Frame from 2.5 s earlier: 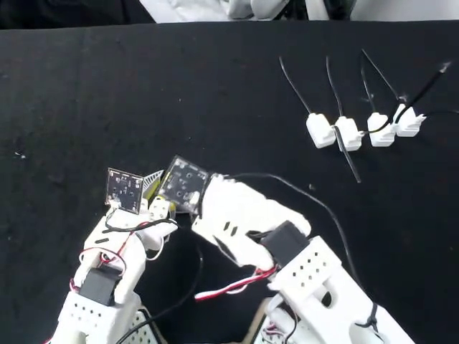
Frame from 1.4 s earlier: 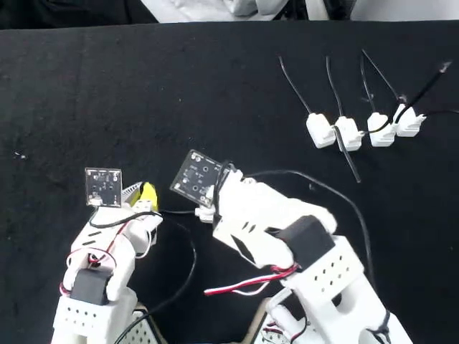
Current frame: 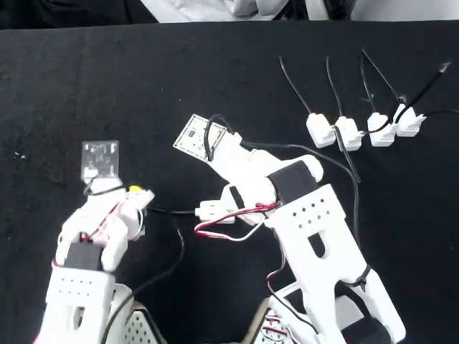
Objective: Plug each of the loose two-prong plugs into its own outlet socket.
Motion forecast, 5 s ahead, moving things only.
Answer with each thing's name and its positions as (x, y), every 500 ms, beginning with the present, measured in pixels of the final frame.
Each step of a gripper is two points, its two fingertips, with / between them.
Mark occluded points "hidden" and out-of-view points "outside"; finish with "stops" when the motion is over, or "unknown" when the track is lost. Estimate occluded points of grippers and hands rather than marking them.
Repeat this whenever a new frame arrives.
left gripper: (136, 191)/(128, 190) (140, 198)/(132, 198) (143, 205)/(135, 207) (148, 208)/(140, 212) (157, 208)/(151, 213) (162, 208)/(157, 214) stops
right gripper: (224, 199)/(230, 185) (228, 203)/(232, 187) (231, 209)/(233, 190) (232, 212)/(233, 192) (230, 213)/(229, 193) (228, 214)/(227, 195) stops

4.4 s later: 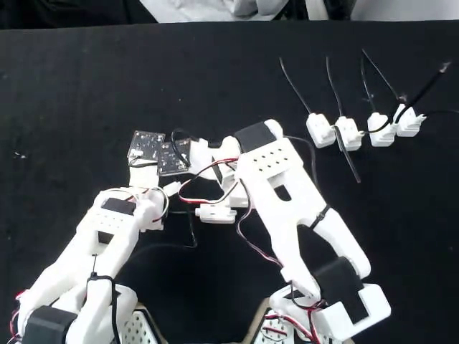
white plug with black cord: (216, 211) (216, 211) (216, 211) (216, 211) (216, 211) (216, 211) (216, 211) (216, 211) (217, 213) (210, 214) (204, 217)
right gripper: (229, 214)/(227, 199) (229, 214)/(227, 199) (230, 213)/(227, 198) (231, 212)/(228, 198) (231, 213)/(228, 198) (232, 216)/(229, 201) (231, 215)/(229, 201) (231, 214)/(229, 201) (231, 216)/(229, 203) (224, 216)/(221, 203) (217, 218)/(214, 205)

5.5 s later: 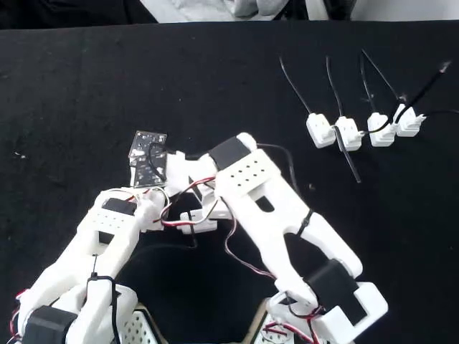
white plug with black cord: (197, 221) (196, 218) (210, 209) (219, 204) stops
left gripper: (162, 209)/(158, 214) (163, 209)/(159, 213) (172, 207)/(168, 211) (186, 202)/(182, 206) (192, 203)/(188, 206) (196, 203)/(192, 206) (196, 203)/(191, 206) (197, 204)/(193, 207) (203, 204)/(199, 207) stops
right gripper: (210, 221)/(207, 209) (209, 219)/(205, 206) (222, 210)/(220, 197) (231, 205)/(229, 192) stops

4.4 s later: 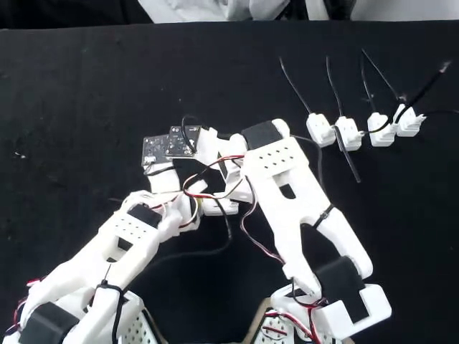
right gripper: (231, 205)/(229, 192) (231, 205)/(229, 192) (231, 205)/(229, 192) (226, 207)/(225, 193) (228, 206)/(226, 193) (227, 208)/(226, 194) (227, 208)/(226, 194) (227, 208)/(227, 194) (223, 206)/(227, 193) stops

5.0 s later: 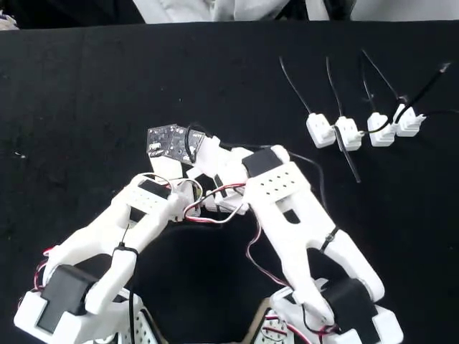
white plug with black cord: (221, 202) (221, 202) (221, 202) (221, 202) (221, 203) (221, 203) (220, 204) (222, 201) (239, 170) (265, 139) (284, 122)
left gripper: (202, 200)/(198, 204) (202, 200)/(198, 204) (197, 196)/(192, 200) (190, 191)/(184, 195) (175, 186)/(169, 190) (173, 188)/(167, 193) (177, 191)/(171, 195) stops
right gripper: (222, 206)/(227, 193) (222, 206)/(227, 193) (222, 208)/(228, 195) (222, 211)/(229, 196) (219, 211)/(226, 197) (218, 210)/(224, 196) (223, 211)/(225, 197) (230, 208)/(230, 194) (244, 178)/(249, 164) (269, 144)/(280, 135) (287, 126)/(302, 121)

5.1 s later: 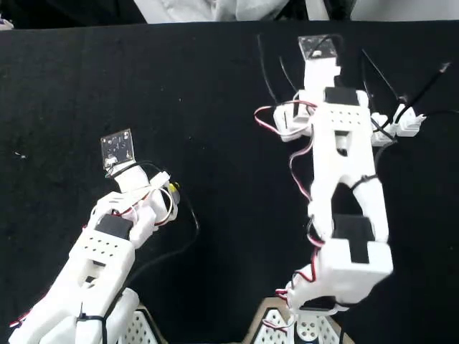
left gripper: (177, 188)/(171, 193) (177, 188)/(171, 193) (177, 188)/(171, 193) (177, 188)/(171, 193) (177, 188)/(171, 193) (171, 193)/(165, 196) (168, 198)/(162, 200) (162, 200)/(156, 200) (153, 198)/(146, 196) (127, 222)/(120, 220) (122, 228)/(115, 227)
right gripper: (290, 124)/(305, 120) (290, 125)/(305, 122) (294, 118)/(312, 116) (293, 80)/(317, 79) (306, 42)/(336, 40) (308, 123)/(336, 120) (280, 182)/(302, 179) (272, 191)/(293, 189) (267, 191)/(288, 191) (264, 190)/(285, 191) (264, 211)/(281, 211)

